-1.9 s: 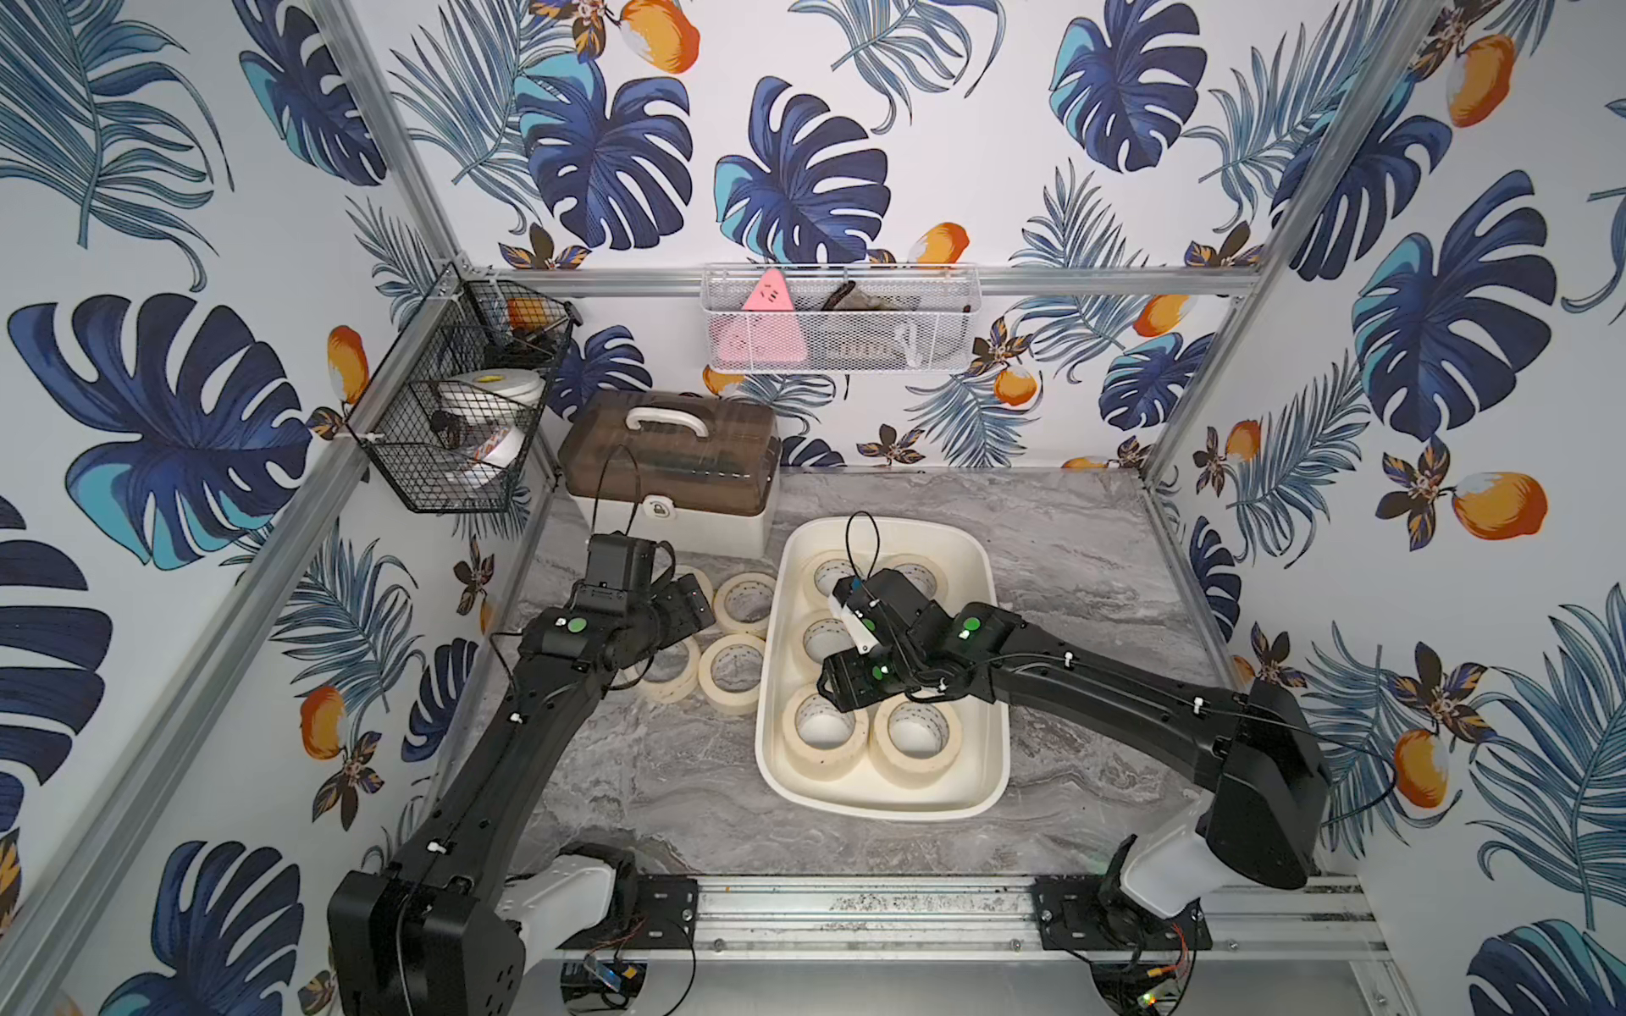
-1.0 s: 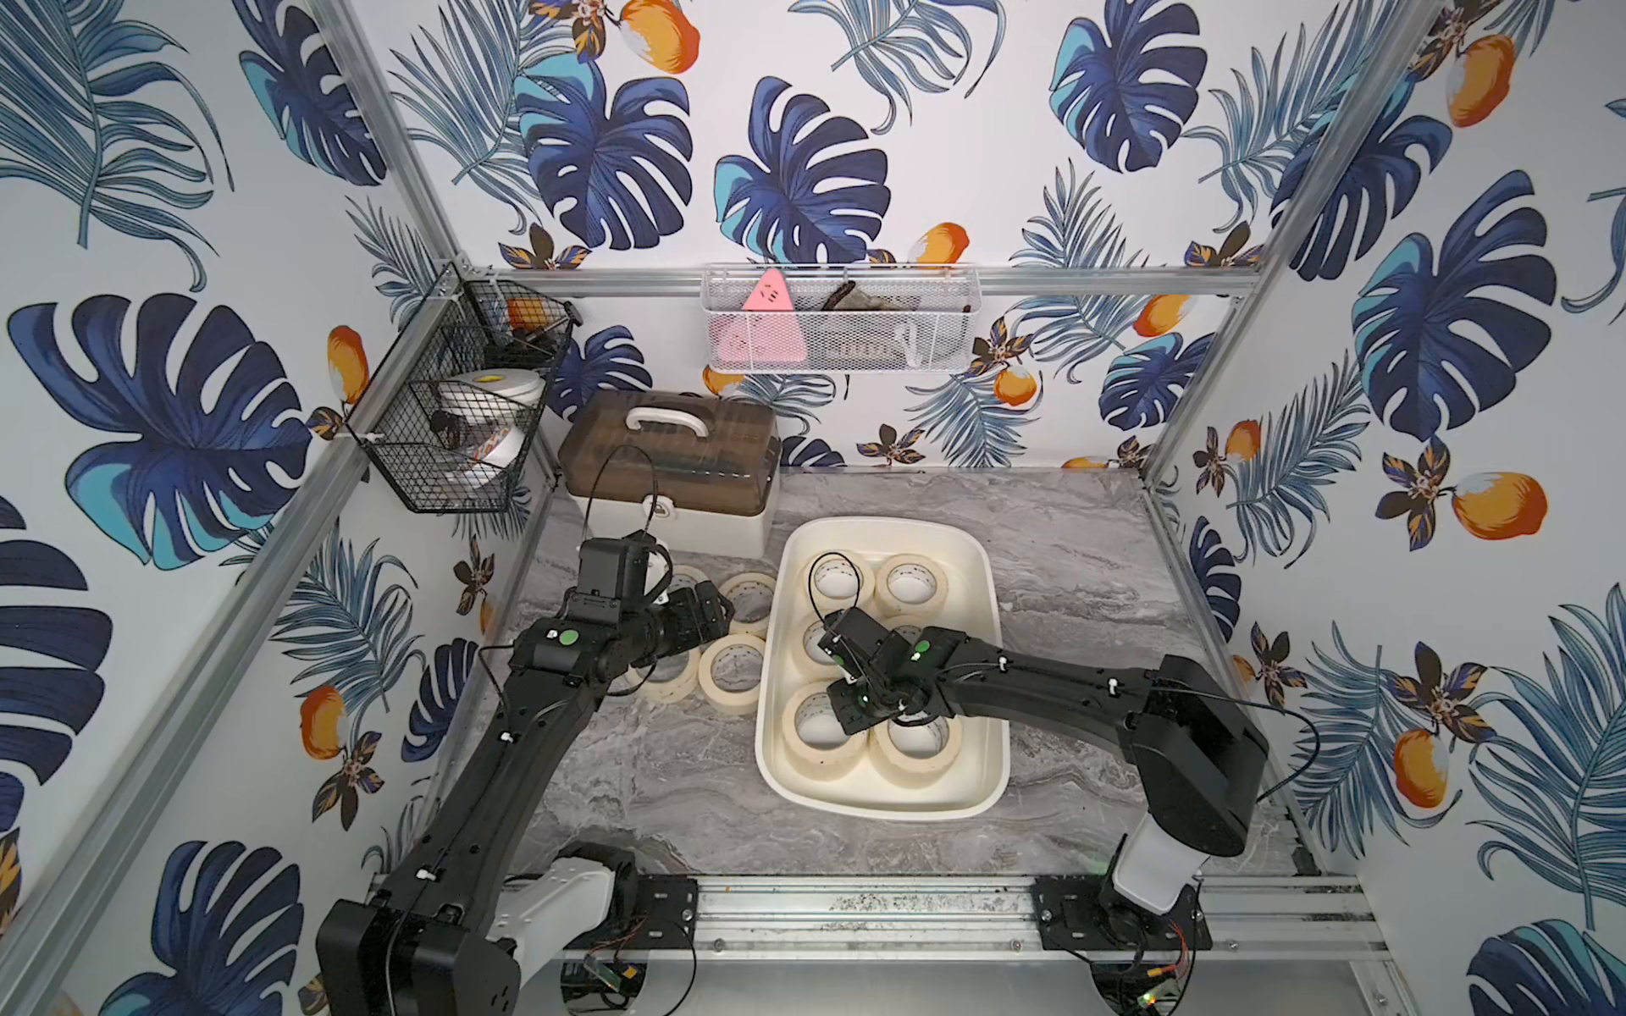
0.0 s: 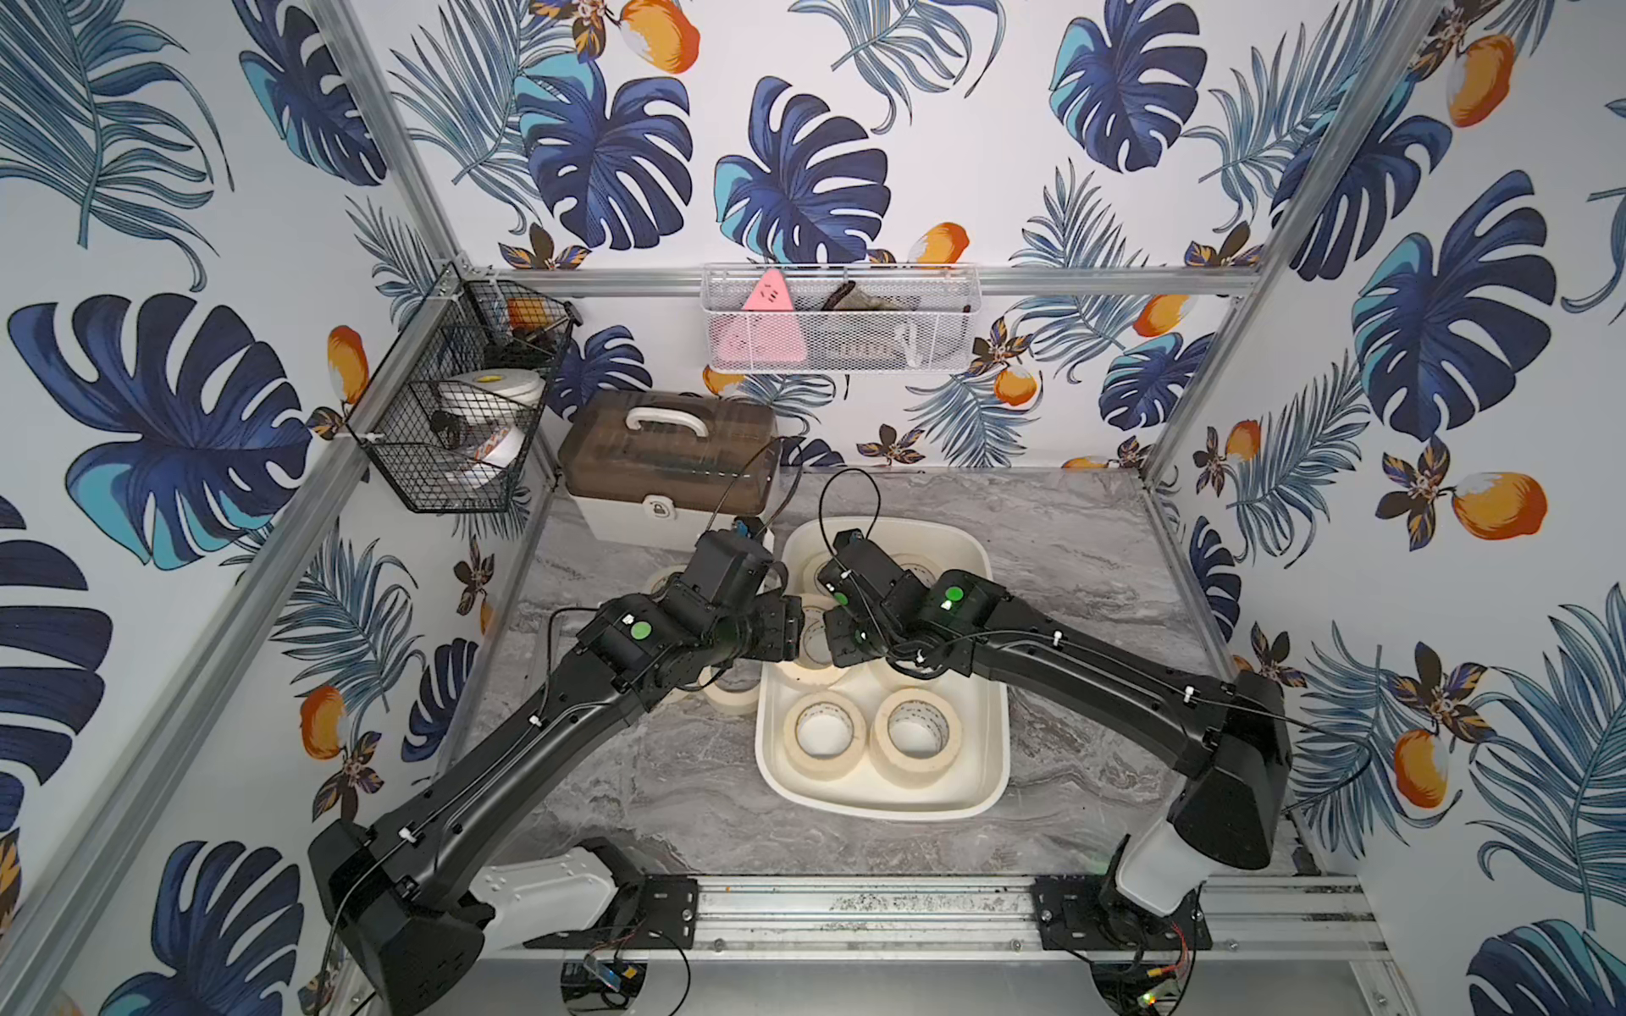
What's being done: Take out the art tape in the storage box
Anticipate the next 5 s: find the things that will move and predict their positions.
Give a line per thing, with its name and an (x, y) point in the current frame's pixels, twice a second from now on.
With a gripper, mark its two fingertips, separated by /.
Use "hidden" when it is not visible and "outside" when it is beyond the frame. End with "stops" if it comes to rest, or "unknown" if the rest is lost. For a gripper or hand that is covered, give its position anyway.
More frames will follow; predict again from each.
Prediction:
cream tape roll: (813, 640) (811, 636) (805, 632) (738, 628) (655, 684) (646, 737) stops
cream tape roll: (917, 734) (917, 734) (917, 734) (917, 734) (917, 734) (917, 734) (917, 734) (917, 734) (917, 734) (912, 726) (894, 703)
robot's left gripper: (754, 615)/(804, 620) (763, 617)/(774, 619) (759, 623)/(770, 624) (706, 622)/(718, 619) (604, 702)/(614, 693) (607, 764)/(617, 754) (621, 767)/(630, 757) (602, 766)/(644, 723) (616, 709)/(676, 669) (688, 662)/(751, 648) (724, 668)/(781, 670)
robot's right gripper: (836, 631)/(848, 628) (826, 618)/(839, 615) (821, 623)/(842, 618) (836, 622)/(875, 614) (879, 634)/(918, 632) (907, 646)/(946, 648) (917, 666)/(959, 669) (924, 684)/(967, 687) (926, 705)/(968, 706) (936, 727)/(959, 728) (929, 703)/(940, 701)

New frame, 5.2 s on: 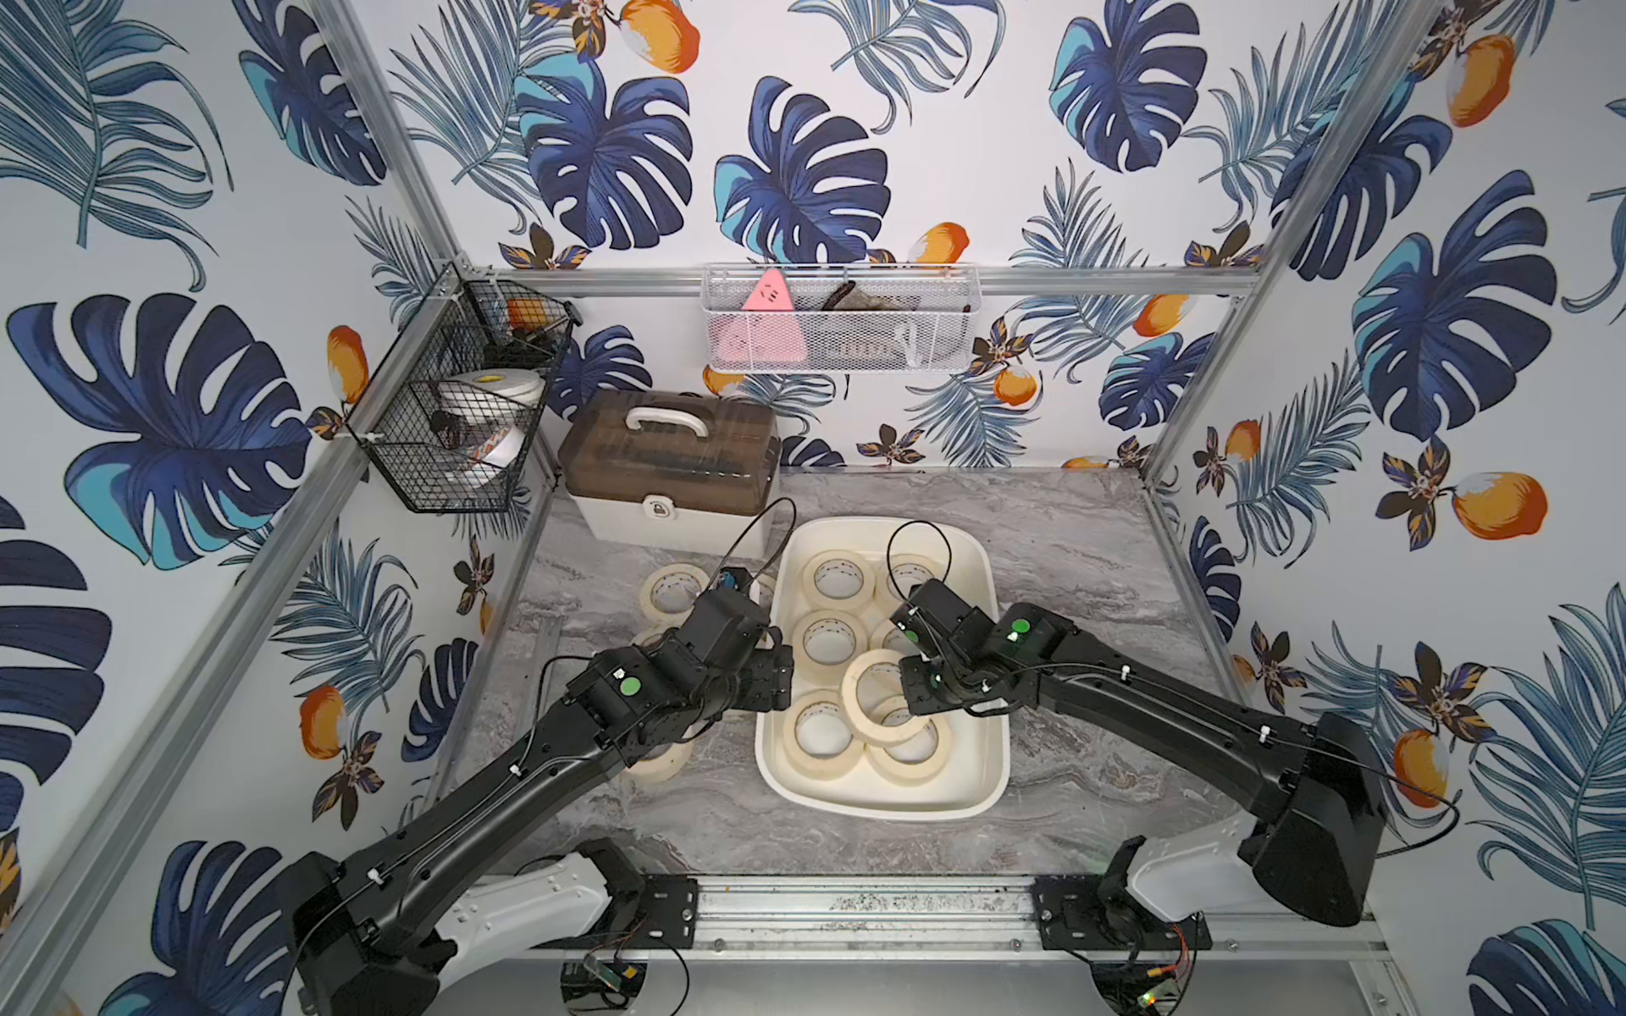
cream tape roll: (887, 693) (841, 683) (827, 682) (813, 682) (766, 689) (703, 729) (716, 756) (732, 770) (729, 757) stops
robot's left gripper: (737, 662)/(794, 668) (756, 660)/(810, 672) (760, 664)/(798, 673) (781, 669)/(784, 670) (704, 661)/(719, 660) (646, 721)/(661, 719) (681, 750)/(695, 748) (693, 763)/(706, 761) (690, 748)/(710, 745) (698, 698)/(733, 692) (787, 630)/(822, 626)
robot's right gripper: (914, 690)/(925, 688) (864, 670)/(876, 668) (848, 675)/(860, 672) (840, 677)/(861, 673) (843, 677)/(886, 668) (872, 672)/(917, 666) (903, 664)/(947, 662) (908, 663)/(952, 662) (913, 663)/(957, 663) (925, 657)/(970, 659) (951, 658)/(1001, 666)

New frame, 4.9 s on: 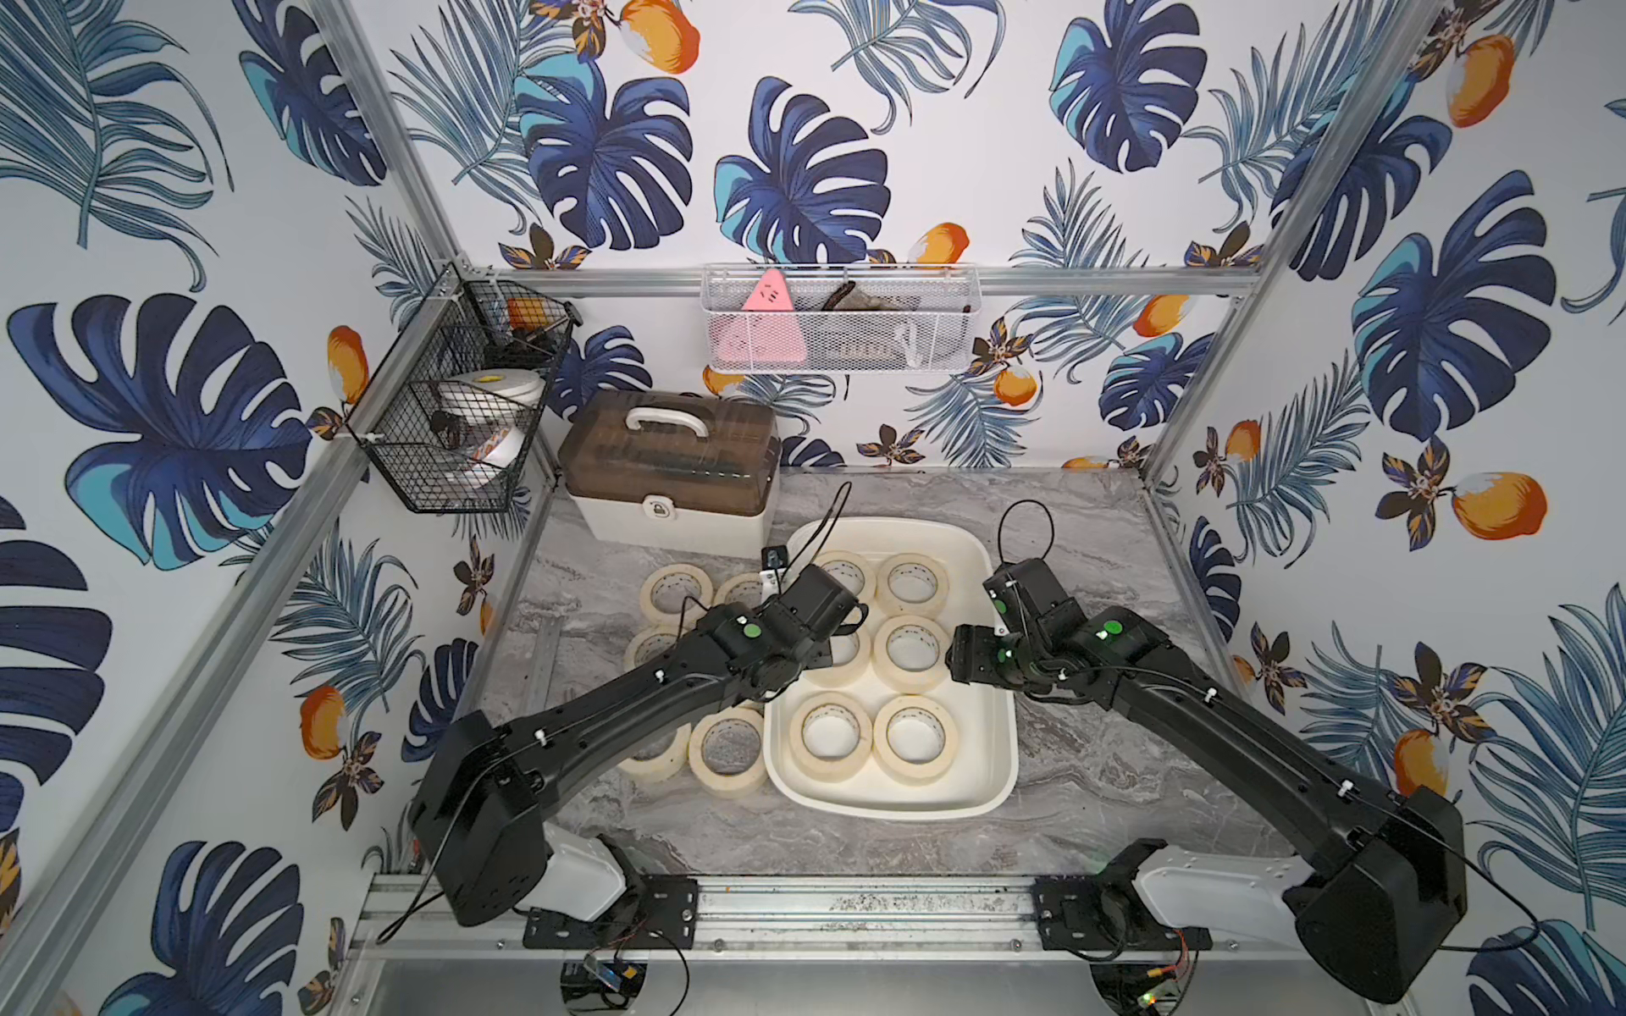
cream tape roll: (838, 582) (838, 582) (840, 584) (843, 586) (845, 583) (885, 600) (925, 636) (941, 641) (949, 630) (957, 619) (982, 607)
robot's left gripper: (778, 636)/(813, 631) (807, 611)/(837, 605) (803, 605)/(831, 596) (806, 598)/(829, 589) (807, 589)/(817, 586) (851, 585)/(864, 586) (890, 620)/(904, 624) (902, 626)/(916, 630) (904, 620)/(919, 625) (895, 604)/(938, 614) (870, 583)/(935, 594)
robot's right gripper: (948, 658)/(998, 666) (960, 658)/(1009, 671) (963, 655)/(1011, 670) (967, 653)/(1015, 668) (969, 652)/(1017, 666) (970, 627)/(1015, 641) (957, 622)/(998, 632) (952, 633)/(986, 639) (959, 634)/(972, 635) (968, 622)/(982, 623) (1007, 592)/(1021, 596)

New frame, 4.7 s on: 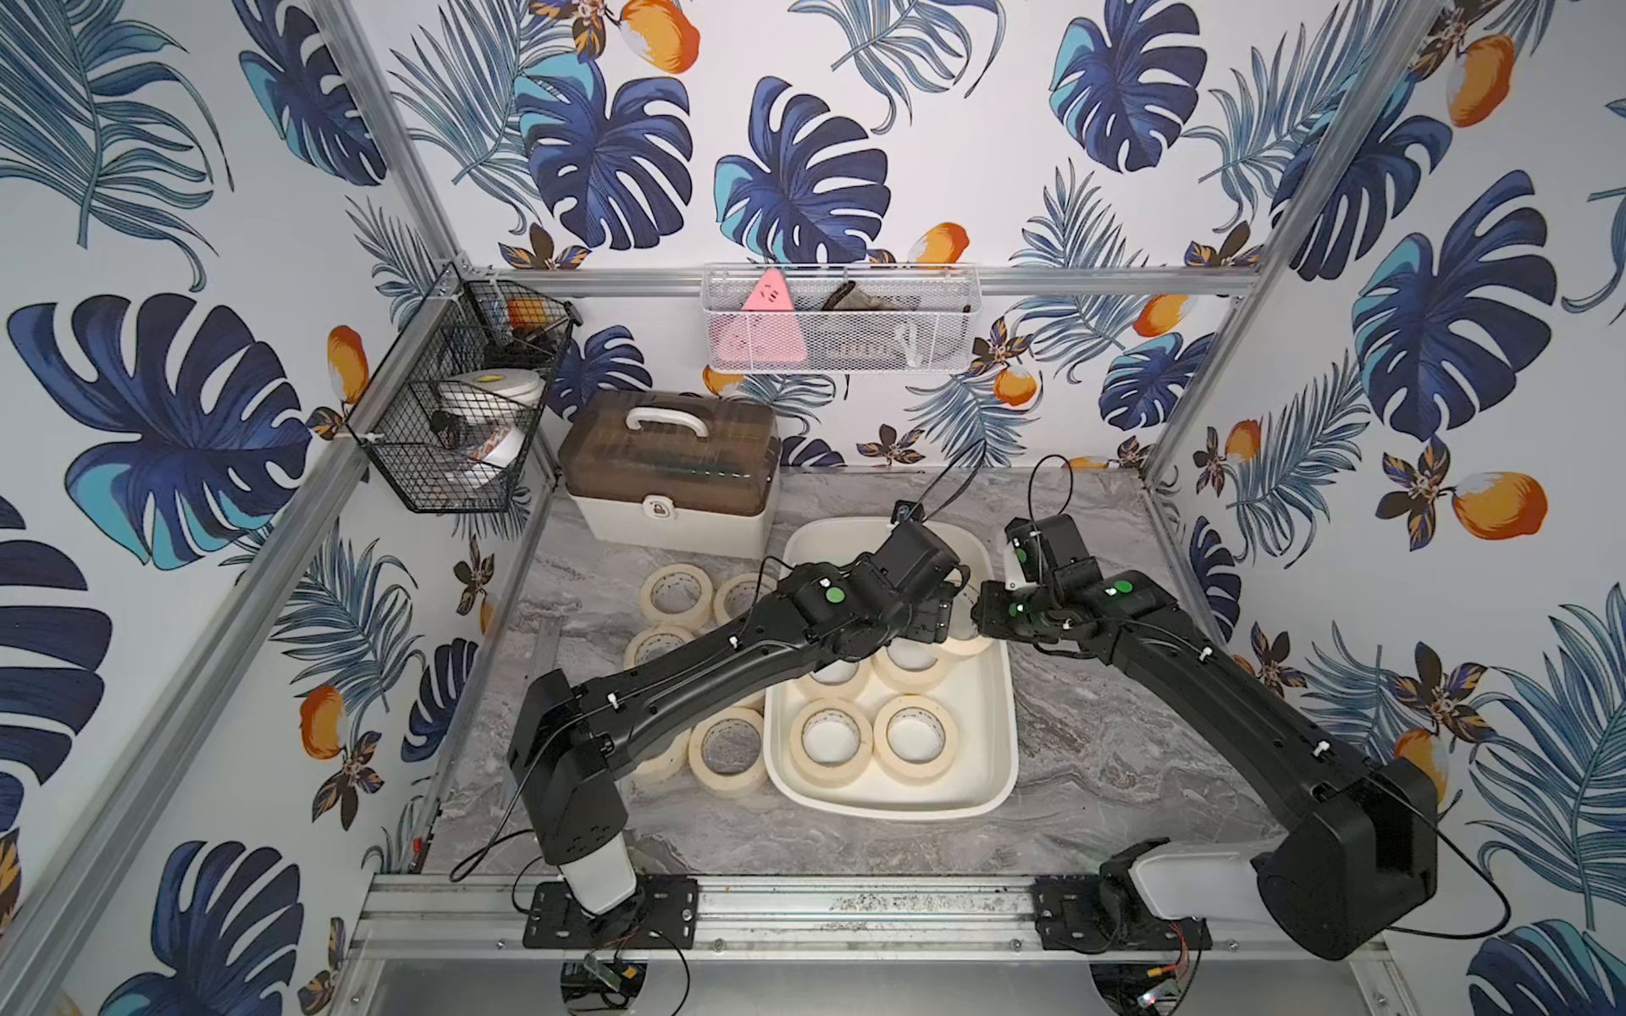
cream tape roll: (960, 615) (997, 602) (1034, 589) stops
cream tape roll: hidden hidden (915, 584) (915, 584) (915, 584) (915, 584) (915, 584) (915, 584) (913, 581) (926, 583) (958, 600)
robot's left gripper: (887, 590)/(942, 601) (858, 590)/(924, 602) (858, 607)/(921, 617) (855, 611)/(917, 620) (847, 612)/(908, 618) (844, 604)/(902, 607) (851, 600)/(900, 597) (865, 592)/(901, 588) (877, 586)/(886, 585) (883, 566)/(896, 566) (918, 580)/(933, 583)
robot's right gripper: (973, 613)/(987, 615) (1045, 585)/(1058, 591) (1069, 596)/(1081, 604) (1050, 605)/(1061, 612) (1040, 608)/(1054, 616) (1040, 581)/(1069, 598) (1039, 578)/(1069, 597) (1041, 582)/(1071, 601) (1042, 584)/(1073, 603) (1042, 576)/(1071, 595) (1025, 565)/(1052, 583)

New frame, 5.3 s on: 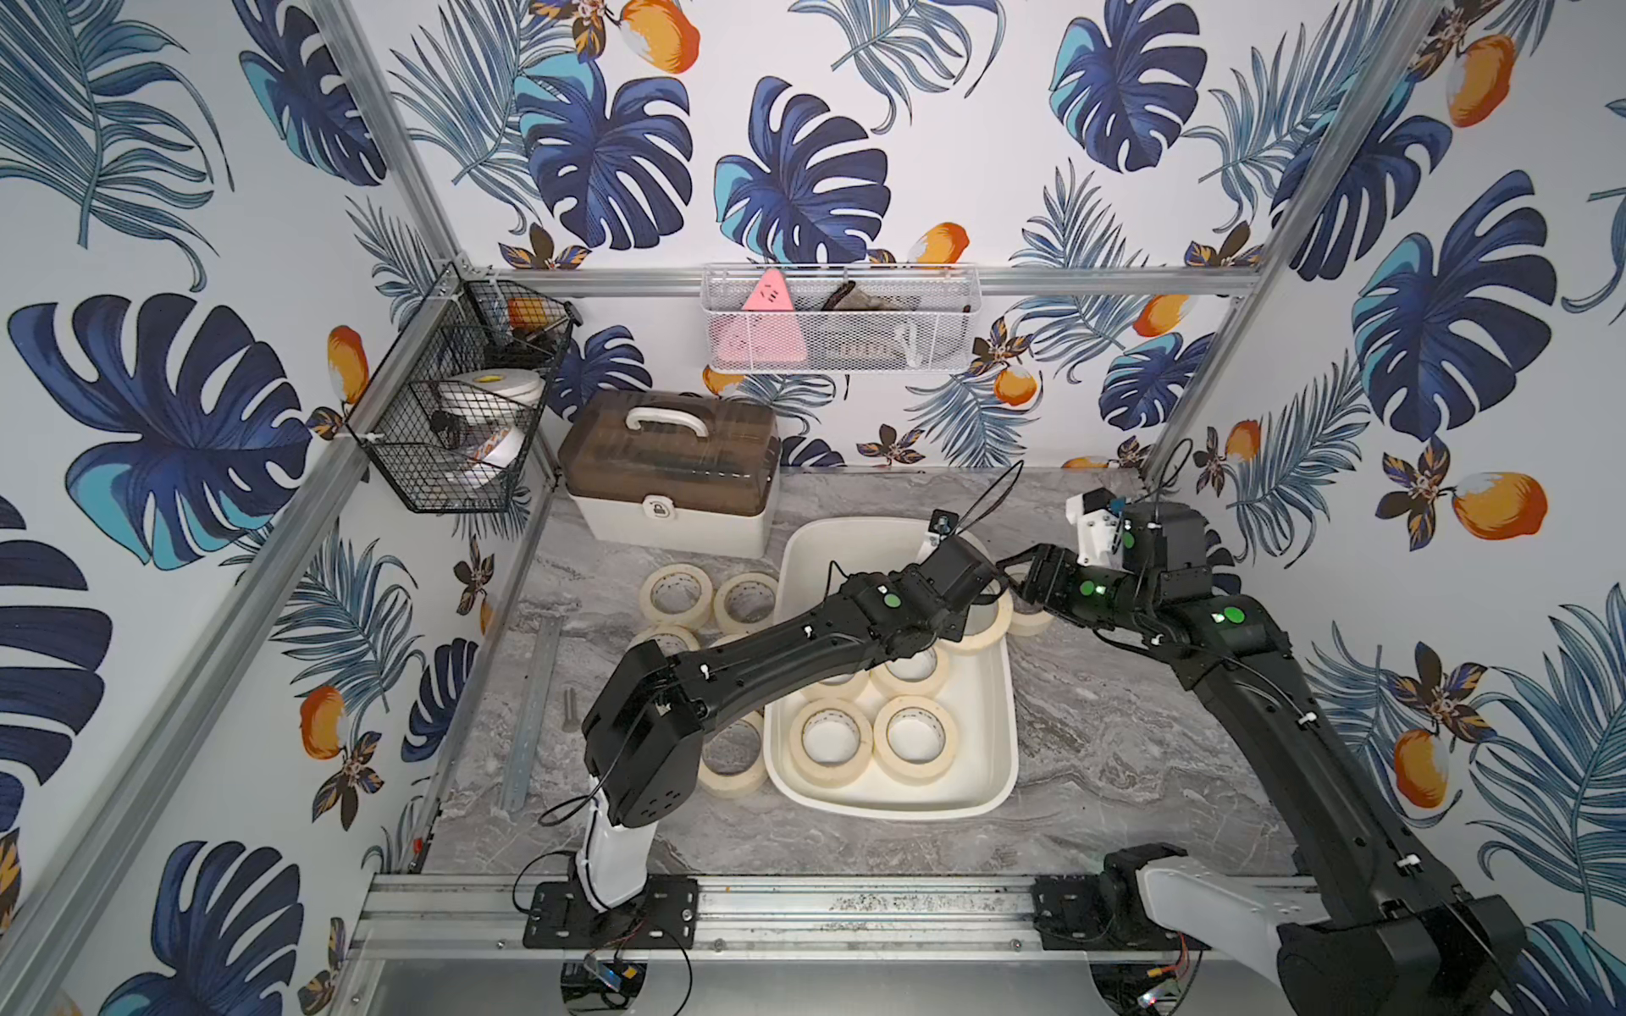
cream tape roll: (971, 612) (971, 622) (973, 622) (968, 625) (970, 619) (977, 613) (1008, 603) (1090, 583) stops
robot's left gripper: (930, 590)/(945, 594) (931, 600)/(946, 604) (934, 598)/(949, 603) (926, 605)/(942, 609) (928, 596)/(944, 599) (939, 590)/(955, 593) (903, 573)/(968, 583) (884, 580)/(950, 590) (866, 588)/(932, 598) (852, 591)/(918, 602) (849, 594)/(915, 603)
robot's right gripper: (995, 567)/(1024, 582) (967, 594)/(1002, 602) (996, 598)/(1036, 604) (985, 605)/(1021, 611) (980, 609)/(1011, 613) (997, 606)/(1011, 608) (1023, 597)/(1037, 600) (1122, 598)/(1135, 605) stops

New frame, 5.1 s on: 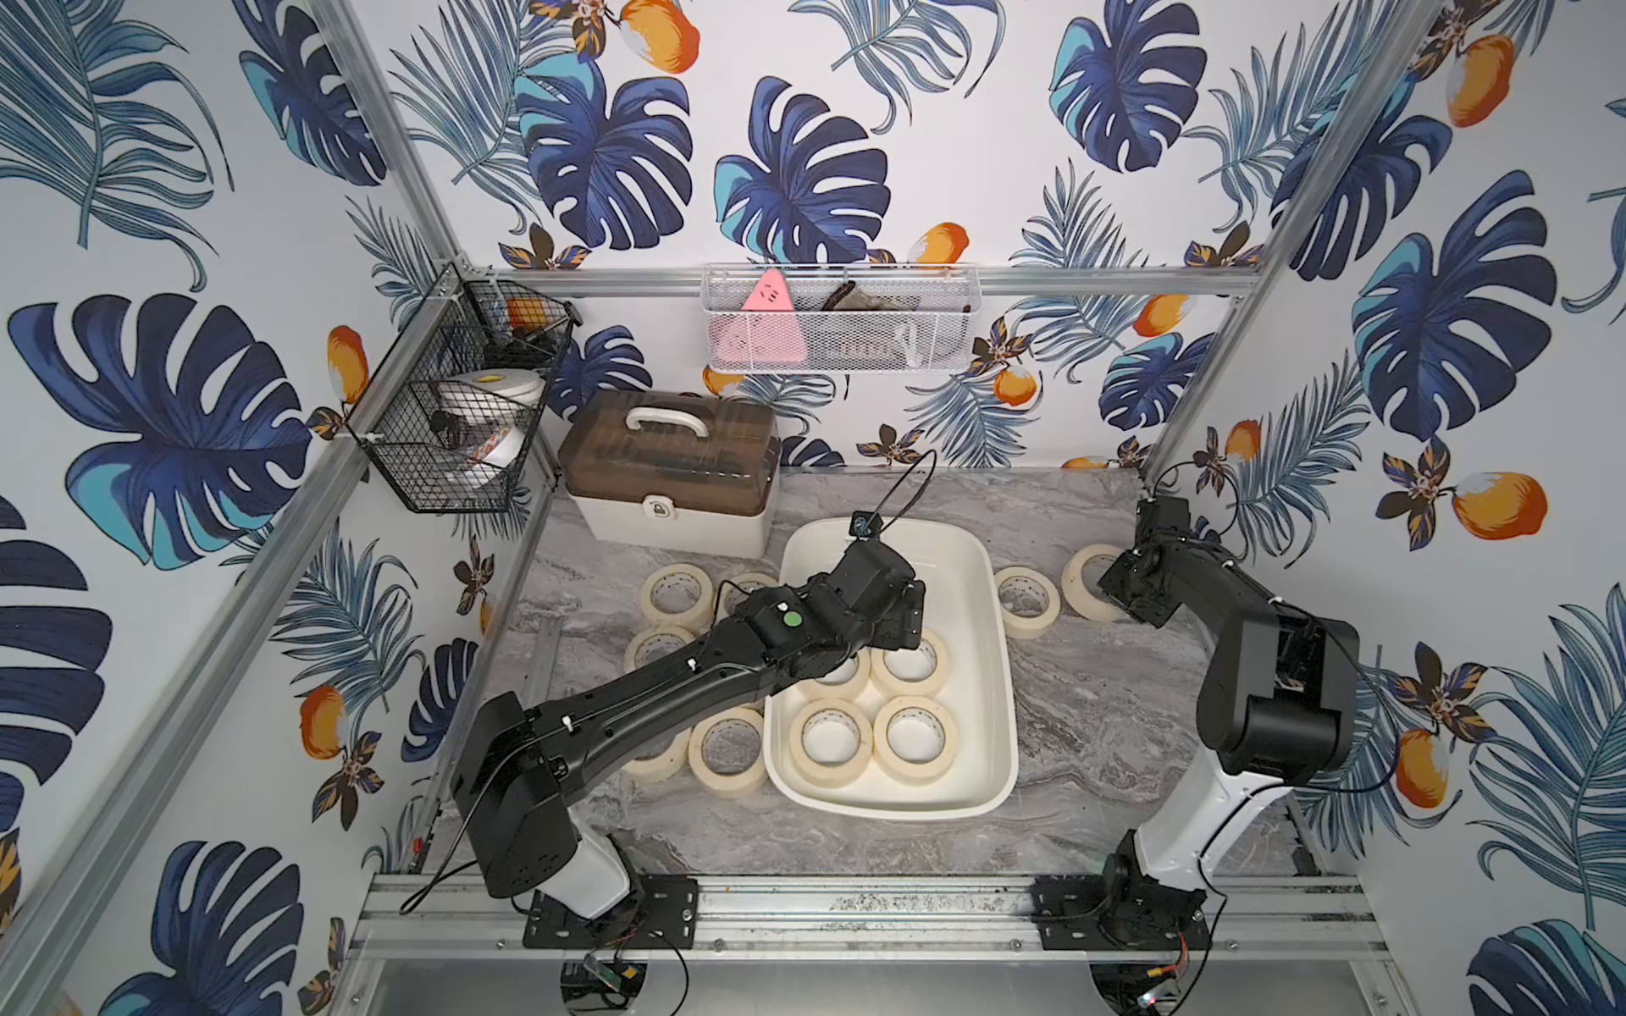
cream tape roll: (831, 663) (831, 663) (831, 663) (831, 663) (831, 663) (848, 651) (870, 634) (893, 617) (904, 612) (915, 610) (925, 607)
robot's left gripper: (850, 594)/(915, 604) (846, 595)/(912, 604) (842, 597)/(908, 607) (807, 648)/(868, 652) (789, 678)/(833, 670) (796, 677)/(820, 671) (807, 632)/(820, 629) (849, 602)/(864, 603) (868, 600)/(883, 600) (876, 599)/(900, 601) (869, 597)/(933, 605)
robot's right gripper: (1122, 598)/(1133, 606) (1115, 614)/(1126, 622) (1106, 597)/(1131, 616) (1075, 571)/(1109, 593) (1013, 569)/(1049, 587) (1013, 576)/(1049, 594) (988, 578)/(1024, 594) (948, 581)/(985, 590) (930, 597)/(969, 599) (940, 607)/(951, 607) (985, 594)/(998, 594)

